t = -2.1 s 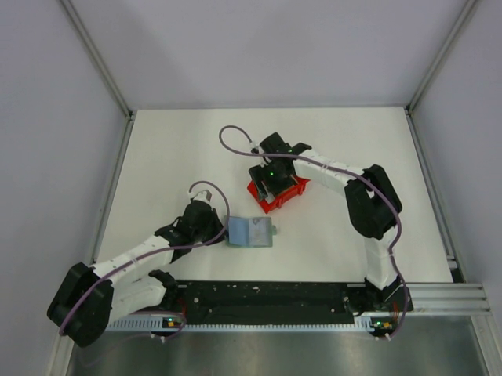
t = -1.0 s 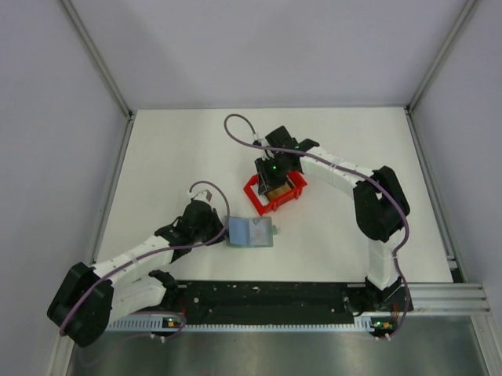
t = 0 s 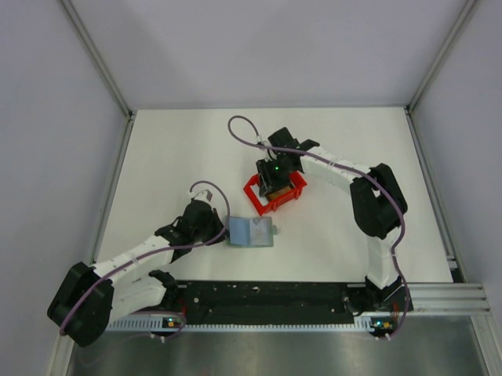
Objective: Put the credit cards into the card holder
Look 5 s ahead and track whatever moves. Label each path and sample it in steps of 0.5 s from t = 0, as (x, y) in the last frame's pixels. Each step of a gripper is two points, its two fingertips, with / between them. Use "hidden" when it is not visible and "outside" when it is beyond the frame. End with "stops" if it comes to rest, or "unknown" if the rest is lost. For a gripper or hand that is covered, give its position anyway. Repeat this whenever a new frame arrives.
red plastic bin: (275, 191) (275, 191) (272, 191) (264, 195) (263, 196) (263, 196) (263, 195) (262, 192) stops
green folding card holder: (251, 232) (251, 232) (252, 232) (252, 233) (253, 233) (253, 233) (253, 234) (253, 237) (255, 240) stops
black credit card: (266, 193) (266, 192) (264, 192) (258, 194) (257, 195) (260, 185) (263, 179) (260, 219) (256, 239) stops
robot's left gripper: (229, 234)/(229, 234) (230, 235)/(230, 235) (230, 235)/(230, 235) (230, 235)/(230, 235) (231, 235)/(231, 235) (231, 235)/(231, 235) (231, 235)/(231, 235) (231, 240)/(231, 240) (233, 244)/(233, 244) stops
robot's right gripper: (261, 195)/(268, 193) (262, 193)/(264, 192) (261, 193)/(263, 193) (263, 192)/(263, 192) (259, 196)/(259, 196) (259, 200)/(259, 200) (265, 176)/(265, 176) (260, 218)/(260, 218) (256, 241)/(256, 241) (263, 240)/(263, 240) (258, 240)/(258, 240)

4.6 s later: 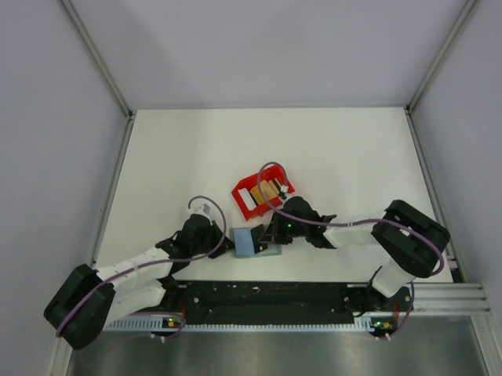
black credit card: (260, 239) (259, 239) (261, 241) (261, 242) (254, 243) (254, 243) (250, 243) (247, 242) (245, 242) (246, 235) hidden
robot's left gripper: (236, 246)/(236, 246) (236, 246)/(236, 246) (237, 246)/(237, 246) (237, 246)/(237, 246) (237, 246)/(237, 246) (237, 246)/(237, 246) (237, 246)/(237, 246) (237, 246)/(237, 246) (235, 246)/(235, 246) (241, 235)/(241, 235) (248, 237)/(252, 237)
robot's right gripper: (260, 240)/(260, 240) (258, 241)/(258, 241) (262, 244)/(262, 244) (261, 245)/(261, 245) (252, 246)/(254, 247) (256, 244)/(263, 245) (250, 246)/(257, 247) (248, 246)/(254, 246) (248, 243)/(255, 243) (271, 223)/(279, 223) (278, 241)/(287, 242)

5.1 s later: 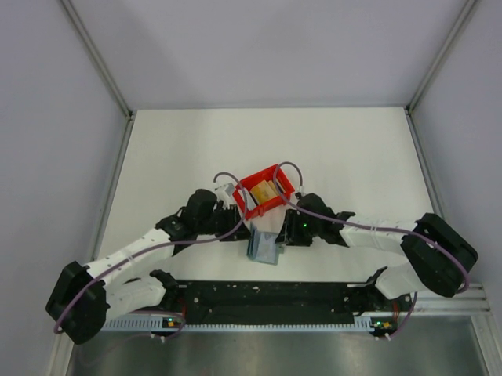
robot's left gripper: (249, 237)/(253, 236) (255, 240)/(263, 240) (217, 247)/(238, 243) (234, 248)/(248, 244) (247, 236)/(252, 235) (262, 241)/(266, 240) (267, 246)/(271, 246) (267, 247)/(268, 247) stops
robot's right gripper: (277, 241)/(286, 242) (275, 240)/(284, 242) (275, 240)/(284, 242) (273, 240)/(282, 243) (272, 240)/(281, 242) (274, 240)/(284, 242) (286, 227)/(298, 229) (291, 234)/(300, 234) (287, 238)/(295, 239) (280, 245)/(291, 245) (284, 246)/(289, 246)

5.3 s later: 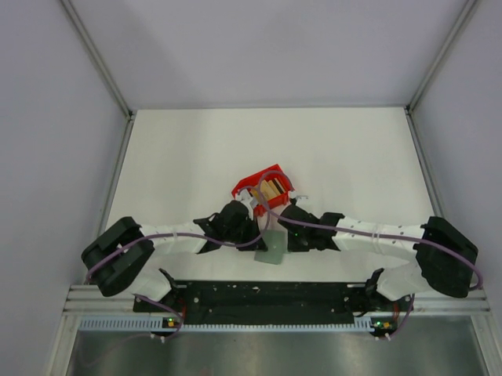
robot's left gripper: (266, 248)/(266, 248) (266, 248)/(266, 248) (266, 248)/(267, 248) (266, 248)/(267, 248) (266, 248)/(266, 248) (263, 249)/(264, 248) (247, 243)/(254, 241) (245, 251)/(253, 249) (254, 251)/(261, 249) (258, 256)/(266, 253) (262, 252)/(269, 249)
robot's right gripper: (289, 246)/(291, 246) (285, 244)/(295, 244) (279, 244)/(285, 244) (284, 245)/(284, 245) (285, 244)/(285, 244) (276, 239)/(276, 239) (277, 224)/(278, 224) (264, 212)/(266, 212) (271, 212)/(279, 211) (281, 236)/(295, 236) (283, 234)/(292, 231)

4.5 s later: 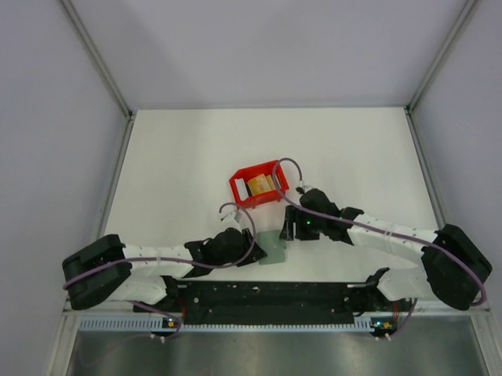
robot's right gripper: (281, 236)/(295, 236) (283, 234)/(292, 231) (286, 238)/(295, 235) (291, 235)/(291, 235) (290, 236)/(292, 235) (287, 238)/(293, 236) (285, 239)/(291, 237) (288, 238)/(288, 238) (284, 239)/(284, 239) (281, 240)/(281, 240) (280, 241)/(280, 241)

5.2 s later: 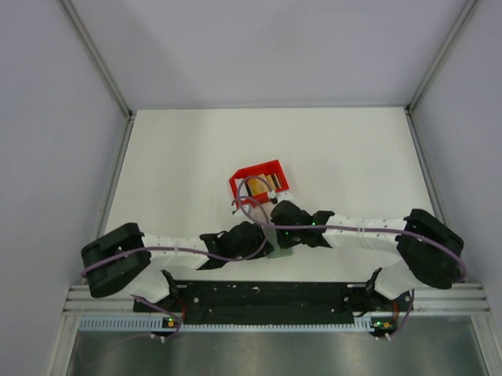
robot's left gripper: (265, 249)/(272, 248) (265, 249)/(272, 248) (265, 249)/(273, 248) (262, 242)/(273, 242) (266, 241)/(274, 241) (269, 240)/(277, 240) stops
robot's right gripper: (279, 240)/(279, 240) (275, 235)/(280, 233) (291, 238)/(292, 238) (292, 234)/(292, 234) (289, 236)/(289, 236) (289, 237)/(289, 237) (287, 236)/(287, 236) (287, 236)/(287, 236) (285, 234)/(286, 234) (284, 234)/(284, 234) (293, 227)/(296, 227)

